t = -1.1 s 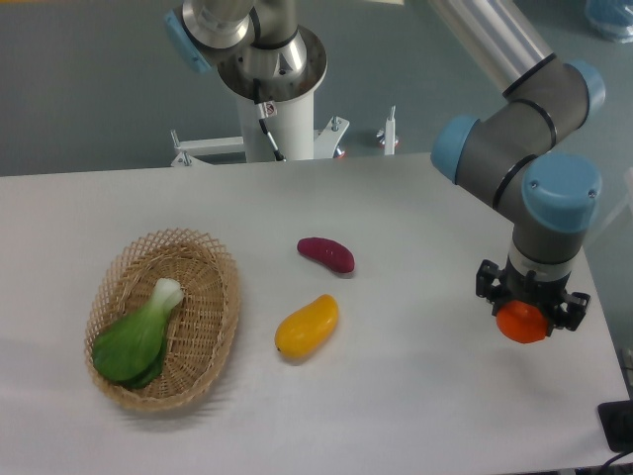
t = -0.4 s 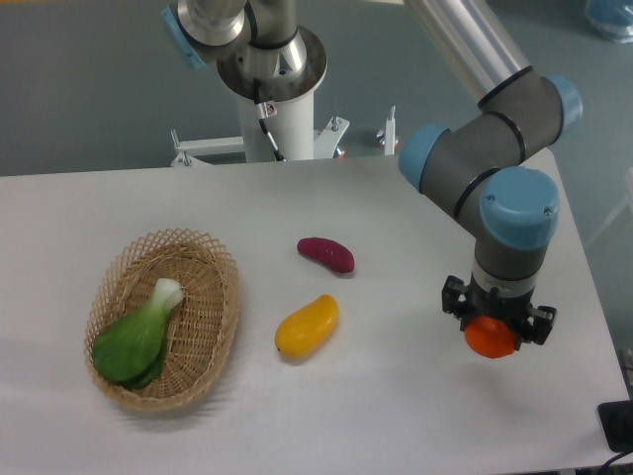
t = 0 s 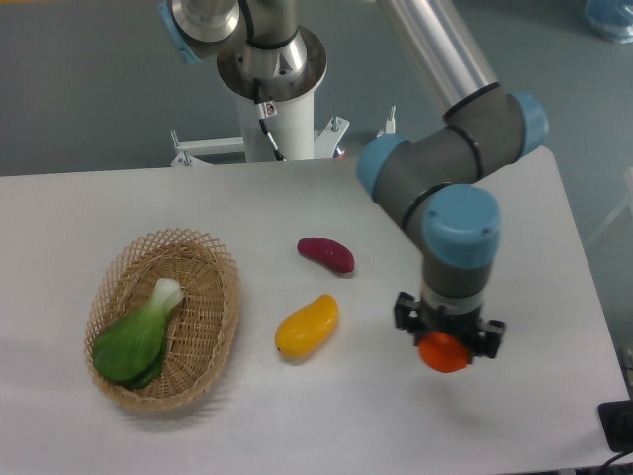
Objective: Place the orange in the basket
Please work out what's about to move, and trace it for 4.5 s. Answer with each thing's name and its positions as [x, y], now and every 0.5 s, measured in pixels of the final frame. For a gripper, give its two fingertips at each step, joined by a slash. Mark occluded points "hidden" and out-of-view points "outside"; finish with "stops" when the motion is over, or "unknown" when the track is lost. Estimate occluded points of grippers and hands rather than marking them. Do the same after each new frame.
orange: [445, 349] [337, 347] [228, 344] [173, 342] [152, 346] [186, 362] [181, 365] stops
gripper: [471, 360]/[423, 345] [362, 359]/[322, 338] [244, 359]/[211, 332] [191, 358]/[160, 329] [164, 363]/[130, 334] [165, 367]/[124, 331] [190, 367]/[144, 335] [325, 367]/[269, 345] [450, 344]/[392, 323] [509, 326]/[452, 302]

